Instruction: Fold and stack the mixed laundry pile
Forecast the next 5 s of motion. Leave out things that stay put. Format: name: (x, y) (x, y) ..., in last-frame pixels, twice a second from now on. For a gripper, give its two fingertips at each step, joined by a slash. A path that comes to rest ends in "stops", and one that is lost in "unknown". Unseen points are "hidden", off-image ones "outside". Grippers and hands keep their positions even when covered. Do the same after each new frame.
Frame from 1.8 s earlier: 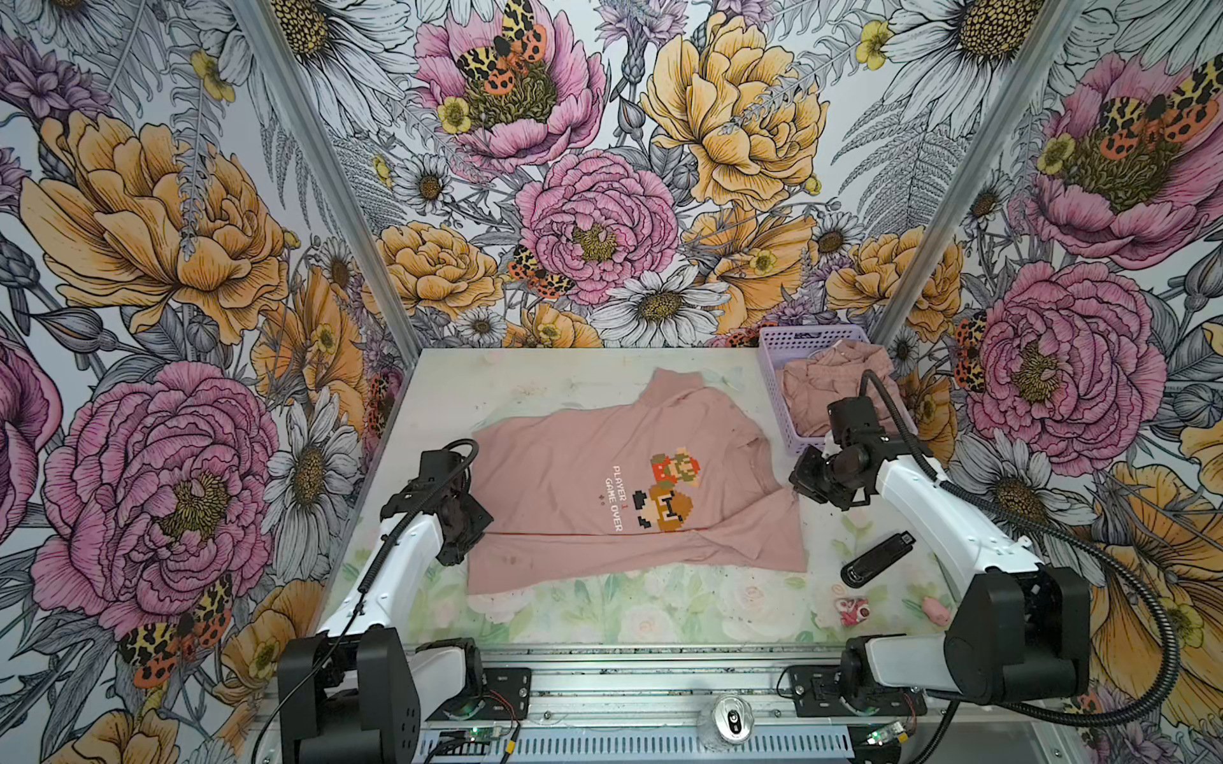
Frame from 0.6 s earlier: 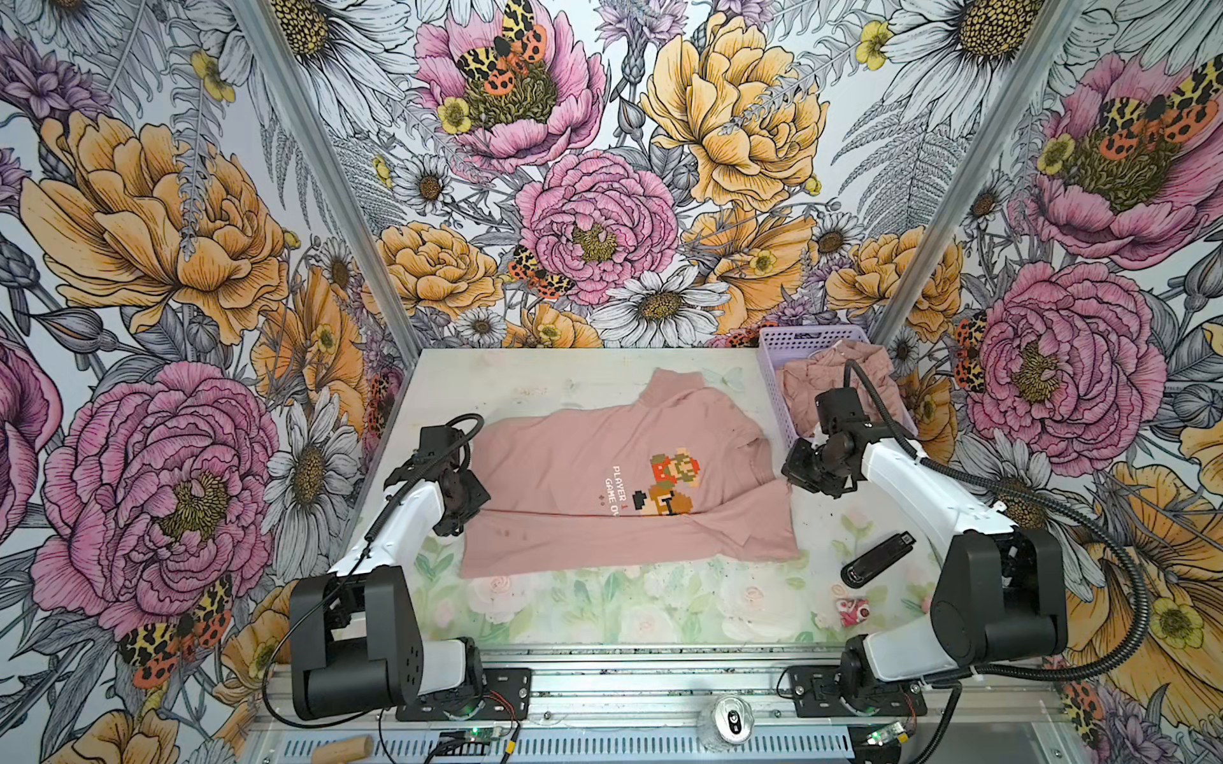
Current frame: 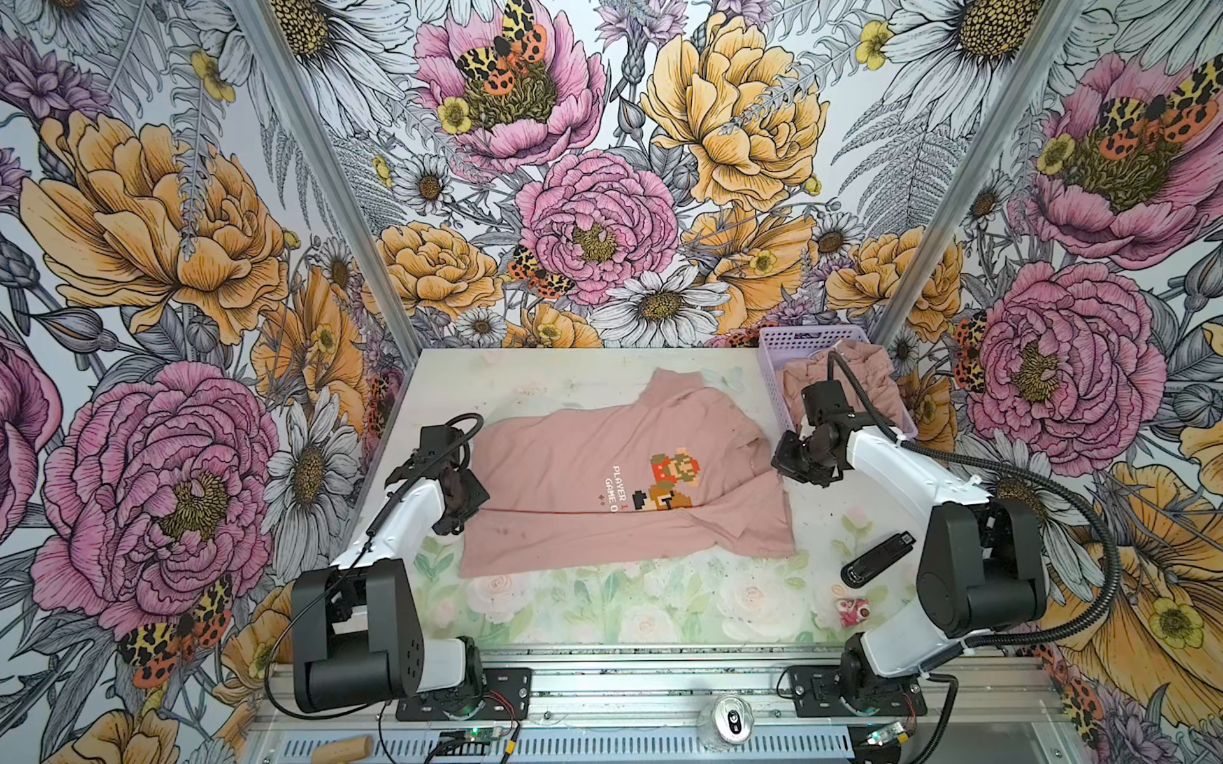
left gripper: (476, 510)/(480, 506) (476, 514)/(480, 510) (476, 517)/(480, 513) (473, 520)/(485, 508) (481, 520)/(501, 502) (483, 520)/(504, 500) (483, 521)/(504, 502) (483, 526)/(504, 507) (485, 540)/(509, 521) (486, 557)/(514, 536) (487, 573)/(520, 552)
right gripper: (778, 470)/(774, 466) (774, 464)/(770, 461) (770, 459)/(766, 455) (768, 468)/(753, 456) (754, 513)/(732, 499) (751, 520)/(728, 508) (742, 507)/(731, 502) (723, 478)/(715, 473) (737, 491)/(725, 484) (759, 515)/(743, 505) (782, 539)/(761, 527)

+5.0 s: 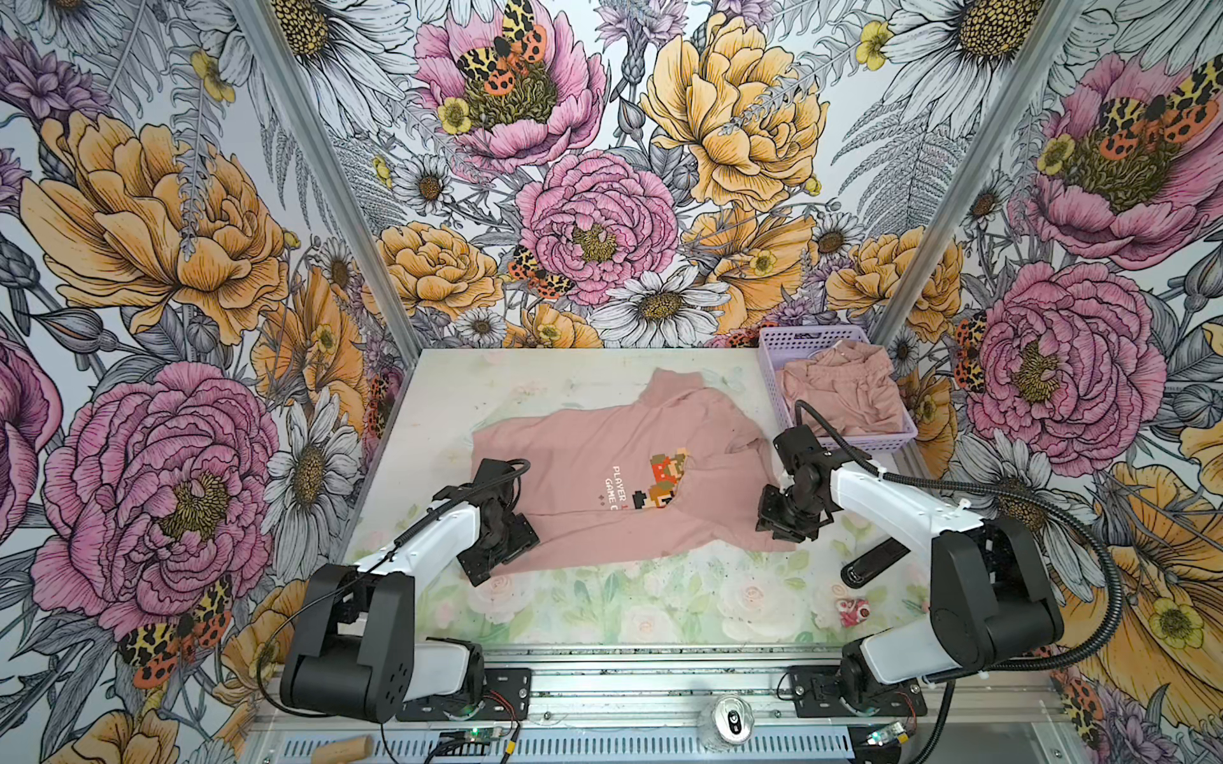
pink printed t-shirt: (633, 478) (633, 478) (636, 478) (638, 478) (638, 478) (639, 483) (641, 498) (642, 508) stops
left gripper: (487, 573)/(520, 552) (487, 571)/(518, 550) (489, 569)/(520, 548) (491, 554)/(522, 533) (498, 522)/(529, 502) (502, 509)/(532, 490) (498, 512)/(530, 492) (488, 484)/(519, 464) (478, 460)/(506, 441) (475, 466)/(503, 447) (471, 468)/(499, 449)
right gripper: (782, 539)/(761, 527) (785, 542)/(778, 537) (791, 531)/(785, 527) (803, 502)/(780, 495) (762, 471)/(737, 464) (743, 464)/(717, 456) (753, 479)/(728, 473) (751, 453)/(725, 449) (745, 406)/(719, 399) (735, 405)/(711, 396) (723, 402)/(712, 397)

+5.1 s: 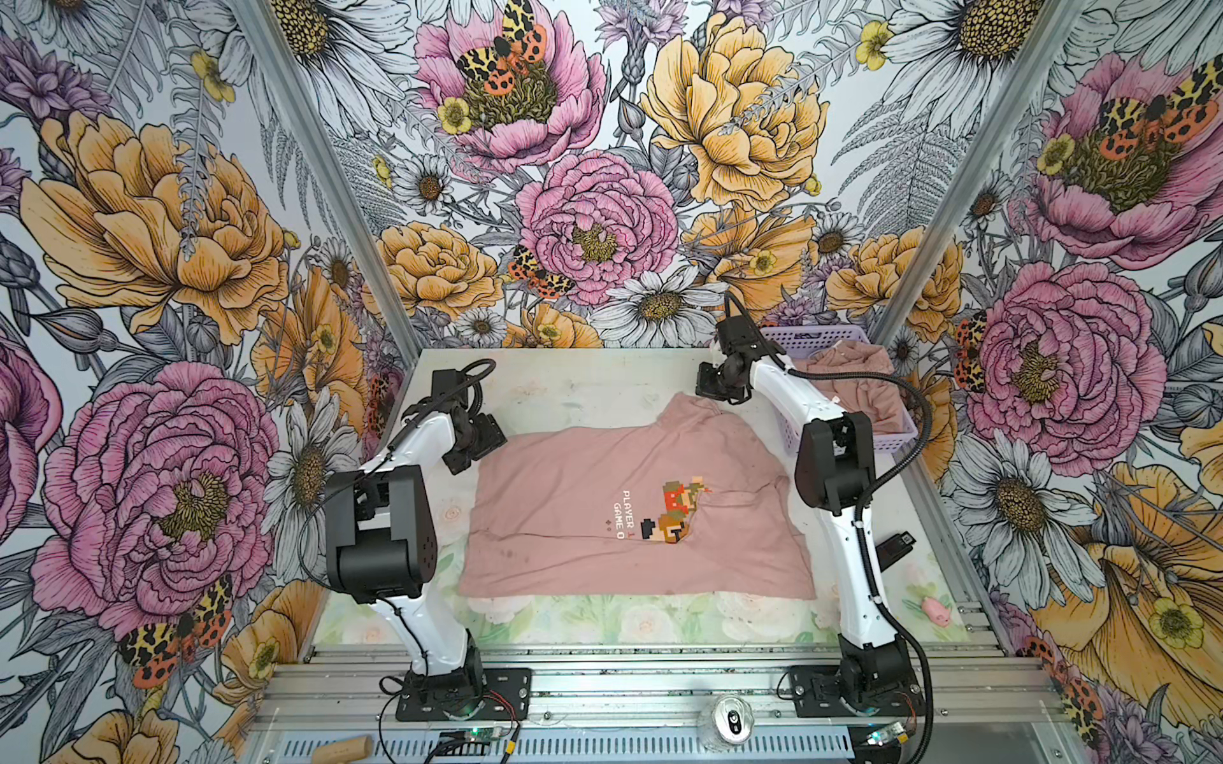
left gripper: (470, 468)/(499, 449) (467, 470)/(495, 451) (470, 463)/(497, 444) (473, 455)/(496, 440) (485, 448)/(494, 443) (489, 478)/(495, 474) (491, 520)/(499, 514) (483, 514)/(506, 499) (483, 510)/(506, 495) (491, 497)/(497, 493) (489, 435)/(495, 432)
right gripper: (720, 401)/(713, 397) (713, 402)/(707, 400) (715, 422)/(709, 420) (715, 420)/(709, 418) (715, 420)/(709, 418) (728, 434)/(722, 432) (741, 474)/(736, 472) (741, 474)/(736, 472) (741, 472)/(736, 470) (741, 468)/(736, 466) (745, 432)/(740, 430)

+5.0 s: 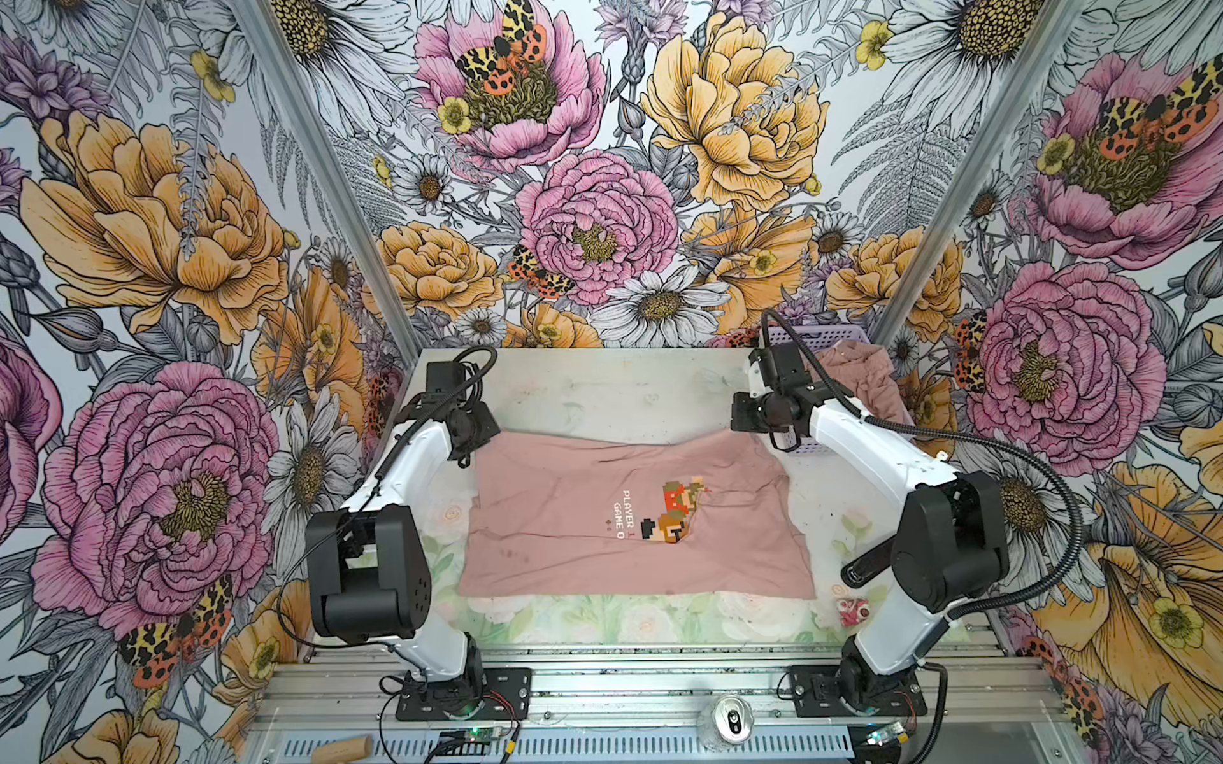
pink printed t-shirt: (634, 518) (633, 495) (631, 491) (631, 493) (631, 495) (631, 495) (629, 492) (627, 489) (623, 475) stops
left gripper: (489, 435)/(495, 432) (487, 407)/(493, 403) (489, 399)/(495, 395) (483, 412)/(499, 401) (482, 424)/(503, 409) (491, 425)/(503, 415) (497, 404)/(503, 400) (493, 393)/(498, 389) (480, 385)/(486, 381) (480, 383)/(486, 379) (481, 397)/(487, 393)
right gripper: (745, 432)/(740, 430) (741, 386)/(736, 384) (736, 382)/(730, 380) (734, 386)/(729, 384) (734, 388)/(728, 386) (734, 388)/(728, 386) (734, 388)/(728, 386) (735, 386)/(729, 384) (744, 380)/(738, 378) (744, 379)/(738, 377) (743, 401)/(737, 400)

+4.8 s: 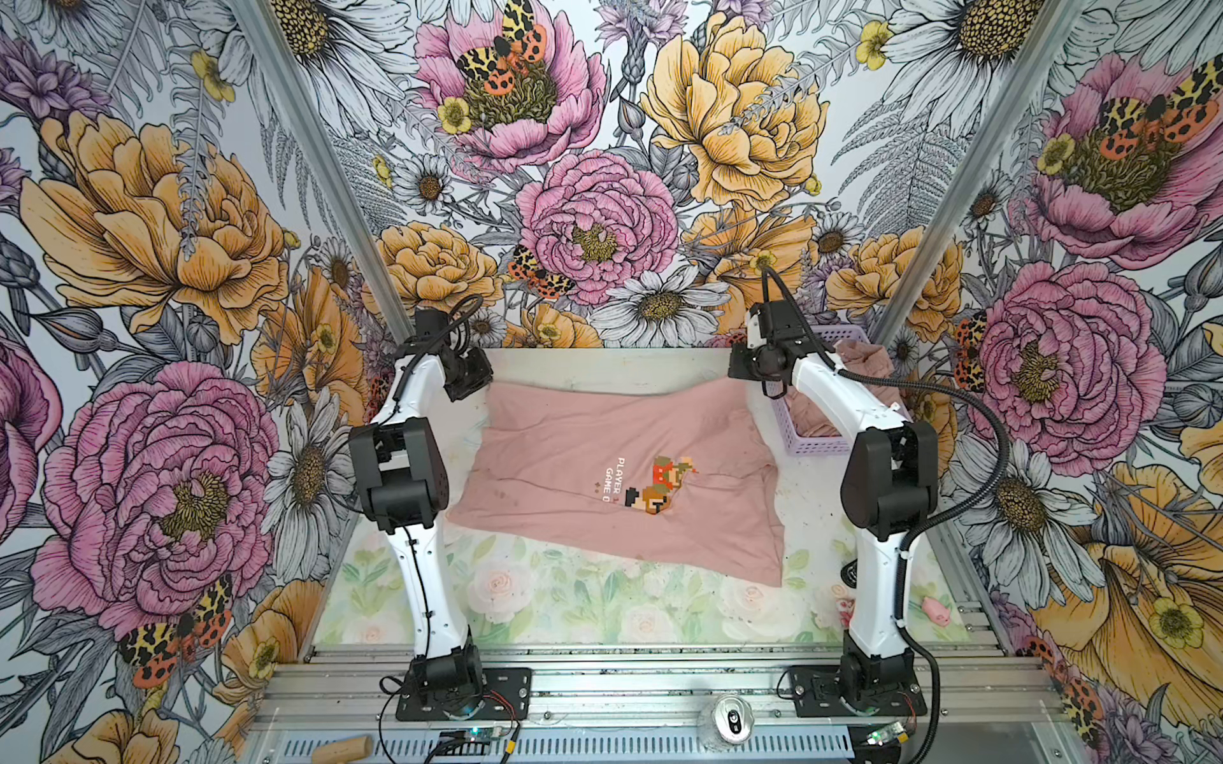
pink printed t-shirt: (621, 474) (623, 485) (625, 497) stops
left gripper: (483, 384)/(489, 380) (478, 416)/(483, 413) (472, 449)/(478, 445) (472, 449)/(478, 445) (472, 458)/(478, 454) (472, 474)/(478, 470) (470, 476)/(481, 466) (467, 474)/(485, 460) (465, 470)/(485, 455) stops
right gripper: (741, 380)/(736, 378) (745, 434)/(740, 432) (749, 487)/(743, 485) (753, 481)/(747, 479) (755, 502)/(750, 500) (750, 515)/(744, 513) (755, 519)/(743, 514) (746, 493)/(727, 486) (737, 481)/(716, 476) (736, 492)/(715, 488) (717, 517)/(696, 512)

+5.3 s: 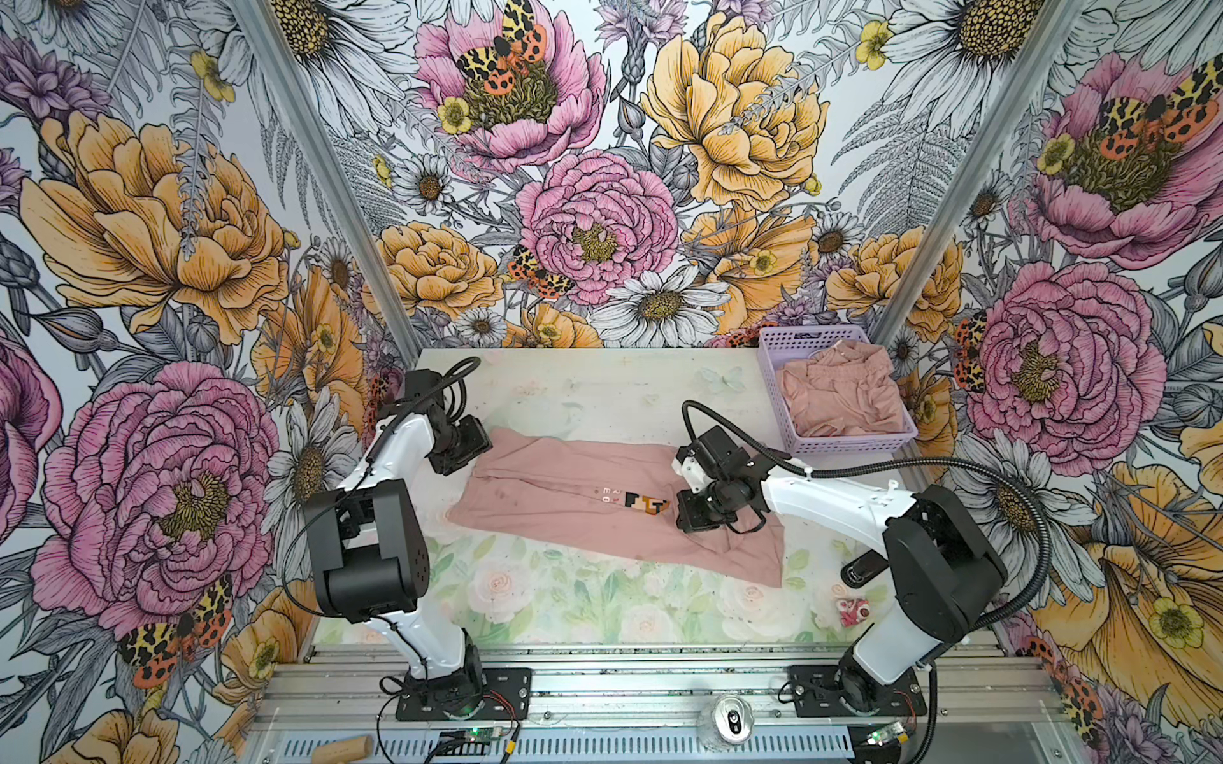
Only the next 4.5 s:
left gripper: (468, 466)/(489, 449) (474, 470)/(499, 453) (482, 471)/(508, 455) (503, 474)/(530, 461) (541, 479)/(571, 472) (528, 488)/(558, 479) (521, 492)/(551, 483) (592, 508)/(622, 508) (648, 532)/(678, 535) (656, 535)/(686, 539)
right gripper: (699, 533)/(680, 527) (713, 520)/(692, 514) (734, 533)/(713, 528) (746, 543)/(725, 539) (743, 548)/(722, 544) (743, 551)/(722, 547) (754, 565)/(733, 560) (757, 569)/(736, 563) stops

